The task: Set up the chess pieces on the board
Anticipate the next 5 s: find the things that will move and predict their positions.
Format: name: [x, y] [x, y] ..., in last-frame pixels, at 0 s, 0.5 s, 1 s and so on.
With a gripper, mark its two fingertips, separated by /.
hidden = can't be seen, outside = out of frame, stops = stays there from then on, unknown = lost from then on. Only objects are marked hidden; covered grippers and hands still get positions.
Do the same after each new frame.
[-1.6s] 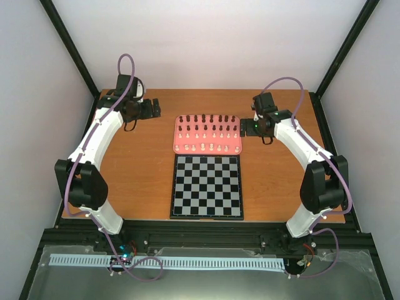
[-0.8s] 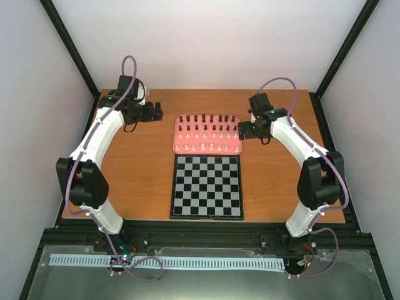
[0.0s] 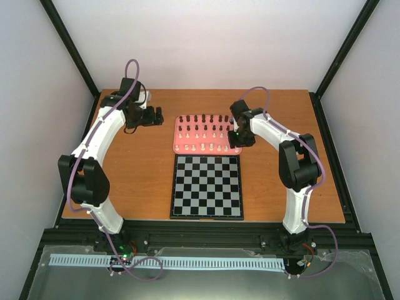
white rook: [237, 149] [237, 149] [237, 149] [237, 149] [237, 149] hidden hidden [234, 160] hidden [233, 159] [233, 159]
robot's right gripper: [231, 147]/[241, 146] [232, 145]/[240, 144] [233, 147]/[241, 146] [234, 149]/[240, 148] [233, 150]/[239, 149] [236, 149]/[237, 149] [237, 147]/[238, 147] [232, 159]/[234, 158] [233, 159]/[234, 159] [227, 162]/[238, 160] [220, 141]/[232, 138]

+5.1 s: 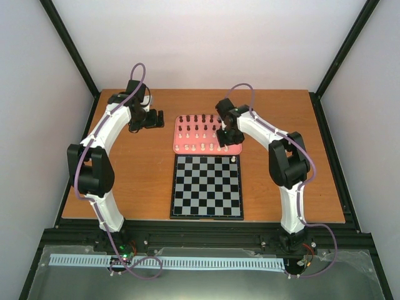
white knight: [226, 148] [226, 148] [226, 148] [226, 148] [228, 147] [226, 155] [226, 159] stops
robot's right gripper: [222, 145]/[232, 143] [223, 148]/[232, 146] [224, 150]/[230, 149] [226, 147]/[227, 147] [227, 144]/[228, 144] [224, 155]/[225, 155] [225, 158]/[225, 158] [224, 159]/[225, 158] [224, 158]/[227, 158] [223, 159]/[226, 158] [222, 158]/[228, 156]

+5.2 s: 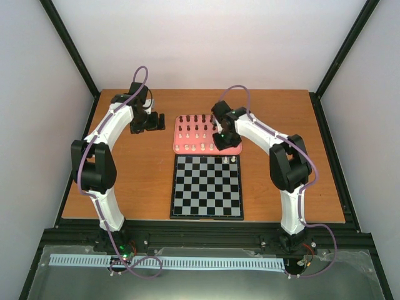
white bishop: hidden [219, 148] [219, 148] [220, 148] [220, 150] [219, 155] [219, 158] stops
robot's right gripper: [219, 149]/[227, 146] [216, 145]/[223, 143] [216, 148]/[223, 146] [219, 145]/[220, 145] [220, 142]/[221, 141] [217, 152]/[218, 152] [218, 156]/[219, 156] [218, 155]/[219, 155] [216, 155]/[217, 155] [215, 156]/[218, 155] [212, 154]/[221, 151]

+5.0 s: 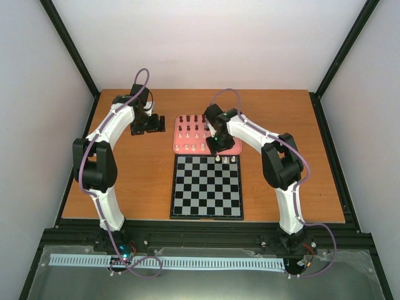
white queen: hidden hidden [211, 147] [211, 147] [212, 147] [211, 146] [210, 157] stops
robot's right gripper: [212, 154]/[221, 150] [206, 143]/[216, 140] [207, 147]/[216, 144] [209, 147]/[215, 146] [211, 146]/[212, 146] [209, 144]/[211, 144] [208, 156]/[209, 155] stops

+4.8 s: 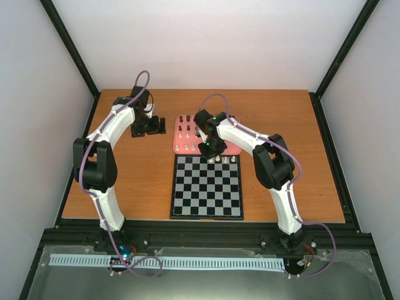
white king: hidden hidden hidden hidden [202, 147] [202, 151] [202, 154] [204, 159] stops
robot's right gripper: [209, 158]/[210, 157] [208, 158]/[212, 156] [204, 157]/[213, 153] [198, 142]/[207, 139] [199, 145]/[206, 143] [201, 147]/[205, 146] [203, 145]/[204, 145] [202, 158]/[204, 157] stops

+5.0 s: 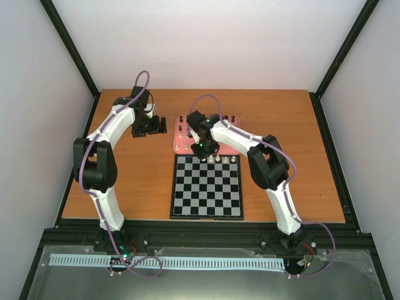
robot's right gripper: [201, 157]/[203, 156] [199, 159]/[205, 155] [194, 151]/[203, 146] [192, 145]/[200, 141] [192, 147]/[198, 144] [192, 146]/[195, 145] [194, 145]/[195, 144] [194, 152]/[195, 151] [194, 154]/[194, 154] stops

